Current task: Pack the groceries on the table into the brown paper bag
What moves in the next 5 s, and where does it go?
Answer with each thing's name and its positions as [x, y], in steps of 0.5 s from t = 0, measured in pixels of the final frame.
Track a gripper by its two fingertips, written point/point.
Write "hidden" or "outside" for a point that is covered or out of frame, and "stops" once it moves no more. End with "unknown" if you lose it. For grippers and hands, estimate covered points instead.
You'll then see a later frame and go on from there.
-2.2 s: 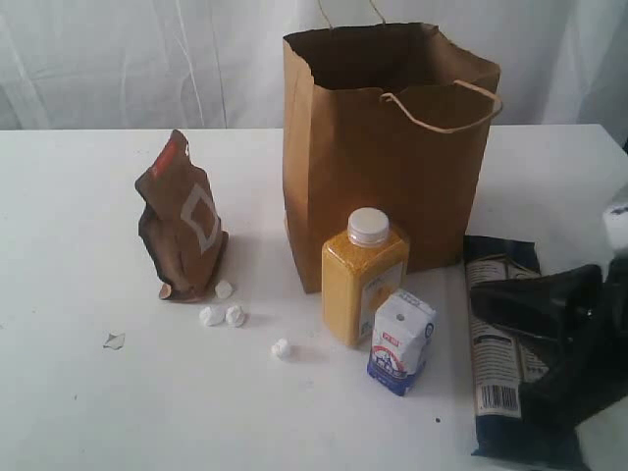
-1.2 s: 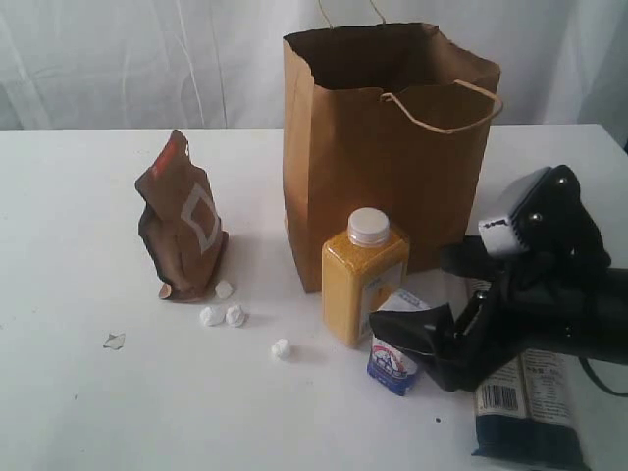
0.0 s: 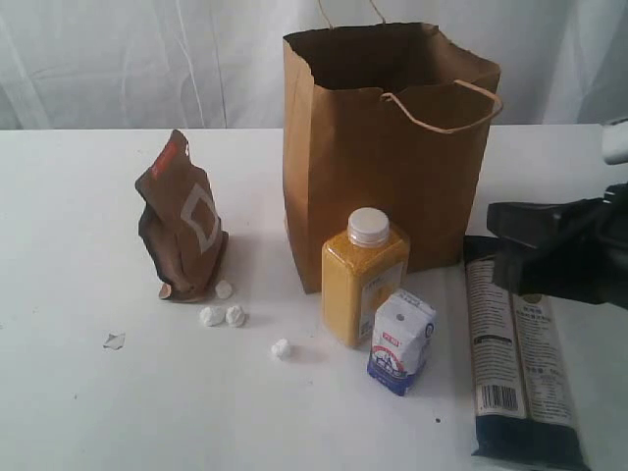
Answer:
yellow grain bottle with white cap: [364, 278] [364, 278] [364, 278] [364, 278] [361, 279] [351, 283] [340, 291] [338, 292] [339, 292] [342, 289] [345, 286]
robot's left gripper: outside [109, 170]/[113, 171] [292, 210]/[295, 212] [307, 265]/[312, 270] [287, 283]/[339, 346] [297, 265]/[352, 323] [307, 263]/[357, 324] [312, 276]/[347, 319] [315, 278]/[349, 322] stops
robot's right gripper: [489, 219]/[489, 219] [483, 220]/[483, 220] [434, 233]/[434, 233] [445, 235]/[445, 235] [421, 244]/[421, 244] [373, 251]/[373, 251] [386, 225]/[387, 225] [412, 183]/[413, 183] [425, 200]/[425, 200] outside [583, 319]/[583, 319]

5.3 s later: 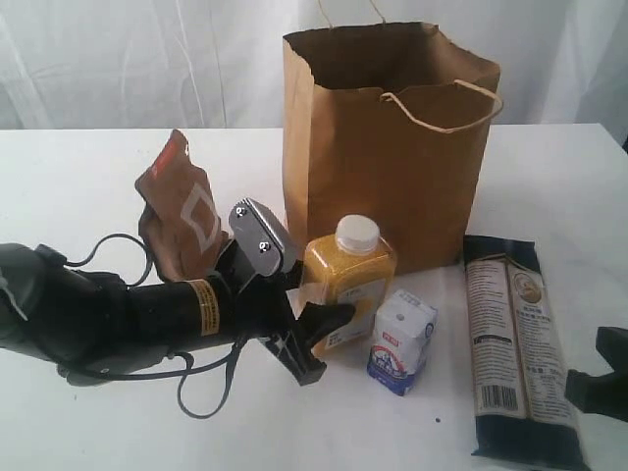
yellow grain bottle with white cap: [346, 285] [346, 282] [351, 247] [350, 170] [298, 65] [248, 4] [298, 1] [346, 5] [389, 19] [396, 24] [394, 28]
robot's left gripper: [323, 275]/[359, 313] [329, 257]/[366, 293] [332, 240]/[370, 276] [331, 136]/[377, 172] [281, 29]/[336, 46] outside outside outside outside outside/[419, 8] outside/[418, 9]
robot's right gripper: [601, 341]/[601, 341] [601, 392]/[601, 392] [599, 391]/[599, 391] [598, 390]/[598, 390] [598, 390]/[598, 390] [608, 410]/[608, 410] [608, 411]/[609, 411] [612, 414]/[612, 414] stops

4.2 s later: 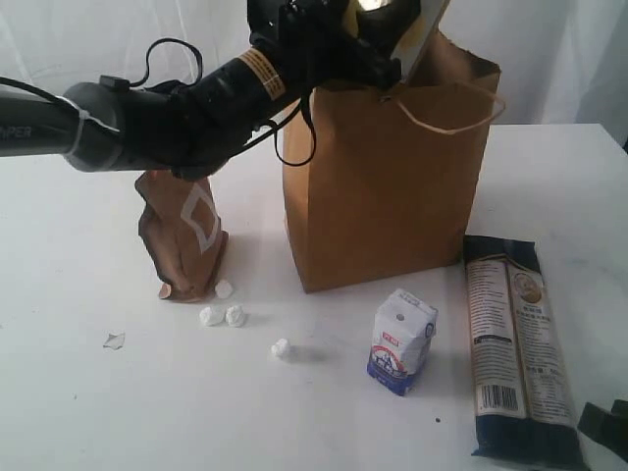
robot's left gripper: outside outside/[418, 9] [370, 1]/[417, 8] outside outside outside outside outside outside outside outside

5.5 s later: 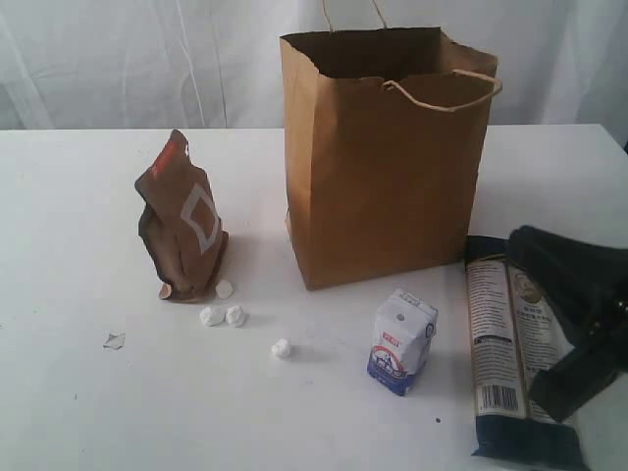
robot's left gripper: outside outside outside outside outside [92, 423]/[94, 428] [196, 309]/[200, 310] [125, 222]/[129, 222] [105, 231]/[199, 249] [140, 231]/[226, 244] [138, 236]/[203, 238]
robot's right gripper: [514, 241]/[514, 241] [446, 303]/[449, 299] [419, 345]/[458, 289] [423, 343]/[461, 291] [432, 342]/[469, 294] [436, 343]/[473, 295] [438, 343]/[476, 295] [472, 345]/[513, 304] [472, 342]/[517, 307] [471, 339]/[517, 309] [470, 337]/[517, 311]

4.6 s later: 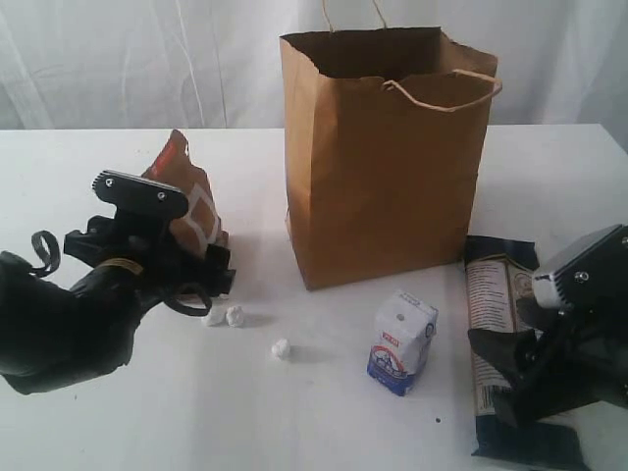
brown pouch with red label: [182, 221] [177, 218] [166, 217] [157, 203] [155, 178] [156, 142] [183, 66] hidden hidden hidden [382, 20]
robot's left gripper: [136, 229]/[222, 238] [148, 236]/[196, 238] [141, 237]/[187, 236] [133, 211]/[178, 208] [137, 188]/[181, 188] [115, 125]/[159, 121] [113, 26]/[151, 8] outside outside outside outside
robot's right gripper: [471, 339]/[518, 310] [470, 337]/[517, 311] [468, 336]/[516, 312] [468, 336]/[516, 312] [468, 336]/[516, 312] [468, 336]/[516, 312] [457, 333]/[504, 311] [459, 327]/[490, 314] [473, 320]/[473, 320] stops

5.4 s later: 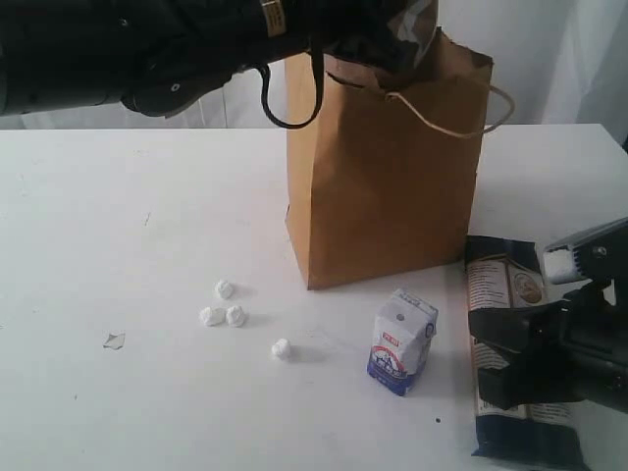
robot's left gripper: outside outside/[396, 14] outside/[409, 12] outside/[410, 6] outside [158, 79]/[162, 81] outside outside outside outside outside
robot's right gripper: [472, 320]/[472, 320] [470, 320]/[470, 320] [466, 319]/[466, 319] [465, 319]/[465, 319] [465, 319]/[465, 319] [465, 319]/[465, 319] [461, 308]/[461, 308] [478, 161]/[478, 161] [513, 319]/[513, 319] [437, 317]/[447, 306] [414, 341]/[454, 291]

